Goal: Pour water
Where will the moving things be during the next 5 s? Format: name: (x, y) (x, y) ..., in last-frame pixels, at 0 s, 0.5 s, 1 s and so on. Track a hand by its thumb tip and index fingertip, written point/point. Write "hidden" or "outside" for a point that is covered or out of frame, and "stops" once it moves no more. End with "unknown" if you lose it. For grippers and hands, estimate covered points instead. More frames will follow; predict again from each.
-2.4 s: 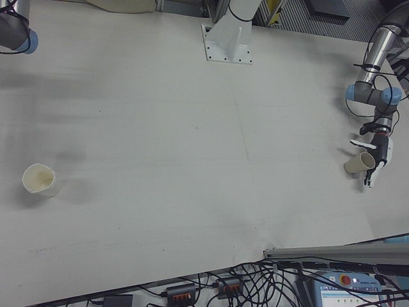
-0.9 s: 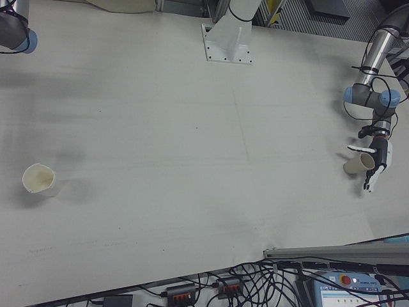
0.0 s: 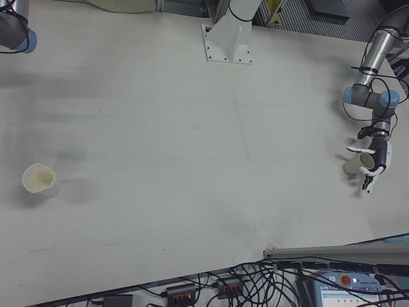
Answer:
beige cup: (359, 164) (359, 165) (361, 162) (368, 156) (374, 149) (378, 143) (380, 140) (380, 140) (383, 139) stops
left robot hand: outside outside outside outside outside outside outside (31, 157)/(1, 207) (39, 158)/(15, 206) (47, 160)/(28, 205) (54, 162)/(37, 205)
right robot hand: (347, 148)/(360, 168) (347, 151)/(361, 168) (349, 151)/(365, 166) (357, 146)/(373, 159) (365, 140)/(381, 152) (368, 135)/(385, 146) (370, 132)/(387, 143) (370, 131)/(387, 143) (372, 131)/(390, 143) stops

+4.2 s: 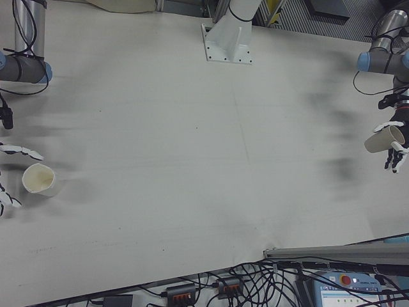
beige cup: (384, 139) (384, 139) (385, 139) (385, 139) (385, 139) (385, 138) (385, 137) (372, 137) (354, 136) (337, 137) (320, 138)
white paper cup: (42, 180) (42, 180) (42, 180) (43, 180) (47, 179) (45, 176) (42, 172) (49, 171) (60, 170) (72, 163) (85, 152)
left robot hand: (43, 159)/(21, 205) (49, 161)/(31, 205) (56, 163)/(40, 204) (63, 166)/(49, 204) (69, 168)/(53, 206) (66, 171)/(55, 202) (64, 173)/(56, 198) (71, 174)/(65, 197) (82, 175)/(78, 198) (93, 171)/(93, 191) (104, 165)/(110, 180)
right robot hand: (373, 131)/(392, 143) (373, 131)/(392, 142) (374, 131)/(392, 142) (374, 130)/(393, 142) (375, 130)/(393, 142) (375, 130)/(393, 141) (374, 129)/(392, 140) (361, 128)/(378, 140) (344, 126)/(360, 140) (327, 127)/(341, 140) (310, 128)/(323, 142)

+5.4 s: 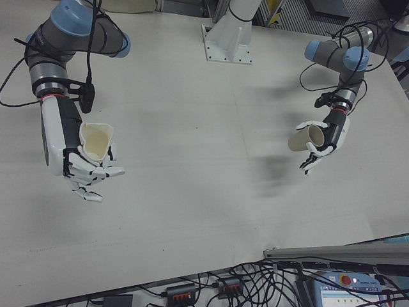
beige cup: (305, 139) (290, 139) (264, 135) (240, 128) (221, 118) (205, 110) (209, 113) (211, 114) (213, 114) (215, 114) (220, 105)
white paper cup: (97, 143) (108, 131) (124, 118) (145, 101) (169, 78) (193, 60) (208, 70) (216, 92) (216, 95) (214, 95) (191, 87)
left robot hand: (114, 160)/(125, 171) (124, 151)/(137, 159) (139, 140)/(156, 146) (158, 124)/(177, 130) (181, 101)/(202, 110) (203, 82)/(224, 93) (217, 87)/(232, 97) (223, 101)/(235, 111) (223, 104)/(234, 116) (222, 105)/(232, 119) (199, 103)/(213, 120)
right robot hand: (296, 129)/(307, 143) (280, 129)/(290, 143) (254, 124)/(261, 139) (231, 116)/(235, 131) (215, 105)/(214, 119) (202, 95)/(197, 109) (205, 97)/(201, 111) (207, 98)/(204, 113) (209, 98)/(207, 115) (211, 98)/(209, 115) (214, 89)/(214, 104)

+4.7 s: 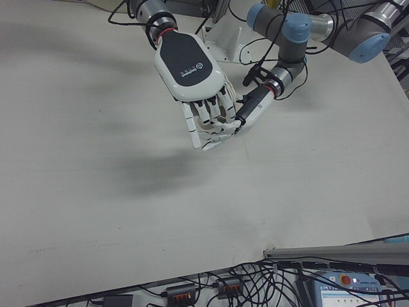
beige cup: (216, 114) (223, 96) (243, 84) (283, 84) (320, 98) (355, 123) (357, 137) (357, 149) (357, 154) (358, 158) (358, 162)
white paper cup: (213, 95) (171, 79) (144, 69) hidden hidden hidden hidden hidden hidden hidden hidden
left robot hand: (221, 105)/(231, 121) (177, 101)/(195, 118) (150, 98)/(173, 117) outside outside outside outside outside outside outside outside
right robot hand: (212, 98)/(210, 116) (216, 80)/(217, 93) (232, 69)/(238, 79) (271, 68)/(282, 79) (307, 82)/(323, 94) (341, 109)/(360, 122) (345, 125)/(361, 137) (346, 140)/(359, 151) (347, 145)/(359, 156) (348, 150)/(359, 161) (349, 152)/(359, 168)

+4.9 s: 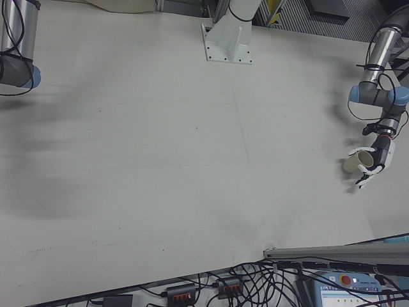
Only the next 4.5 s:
white paper cup: hidden hidden hidden hidden (3, 179) (13, 180) (20, 179) (17, 180) (15, 183) (14, 185)
left robot hand: outside outside outside outside (19, 185)/(22, 196) (29, 186)/(32, 198) (45, 178)/(38, 201) (44, 160)/(26, 197) (26, 141)/(11, 187) (11, 127)/(0, 179)
right robot hand: (348, 154)/(359, 165) (352, 147)/(361, 174) (356, 141)/(363, 183) (359, 137)/(364, 188) outside outside outside outside outside outside

